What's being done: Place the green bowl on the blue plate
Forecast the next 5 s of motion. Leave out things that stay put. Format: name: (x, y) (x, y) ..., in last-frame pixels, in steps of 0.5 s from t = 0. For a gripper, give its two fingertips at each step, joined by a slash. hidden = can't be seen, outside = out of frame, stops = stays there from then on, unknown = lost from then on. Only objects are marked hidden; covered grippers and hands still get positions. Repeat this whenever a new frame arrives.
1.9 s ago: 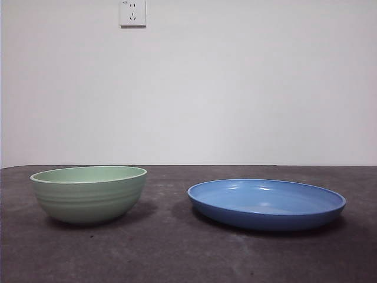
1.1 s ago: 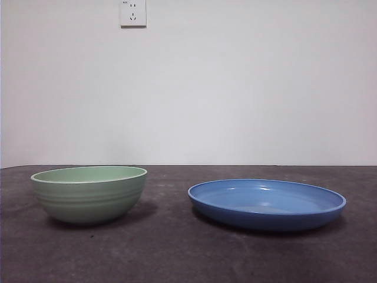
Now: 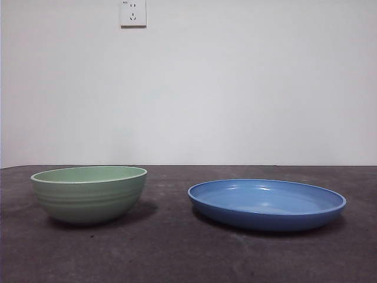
green bowl: (89, 195) (89, 195) (89, 195) (89, 195) (89, 195) (89, 195) (83, 190) (102, 177) (186, 147) (246, 152) (263, 184)
left gripper: outside outside outside (19, 75)/(71, 31) (8, 169)/(71, 134) (15, 209)/(76, 178) (34, 195)/(45, 189) (54, 177)/(64, 174) (140, 149)/(148, 146) (200, 152)/(207, 149) (215, 175)/(222, 173)

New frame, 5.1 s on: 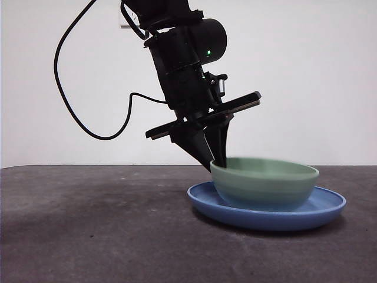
left gripper: (216, 175)/(224, 173) (194, 174)/(254, 160) (184, 120)/(242, 101) outside outside outside outside outside outside outside outside
right gripper: outside outside outside outside outside outside outside (315, 37)/(370, 81) (303, 131)/(360, 164) (309, 166)/(353, 193) (308, 161)/(340, 188)

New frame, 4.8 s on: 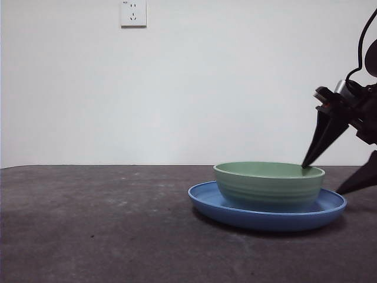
green bowl: (269, 188) (266, 189) (266, 189) (266, 185) (202, 165) (176, 182) (172, 191) stops
blue plate: (267, 205) (265, 205) (264, 204) (264, 201) (196, 183) (171, 201) (169, 209) stops
right gripper: (303, 167)/(336, 193) (314, 154)/(345, 183) (321, 176)/(345, 196) (317, 205)/(330, 208) (254, 184)/(264, 188) (233, 199)/(242, 203) (227, 193)/(248, 207) (271, 97)/(305, 117) outside outside outside

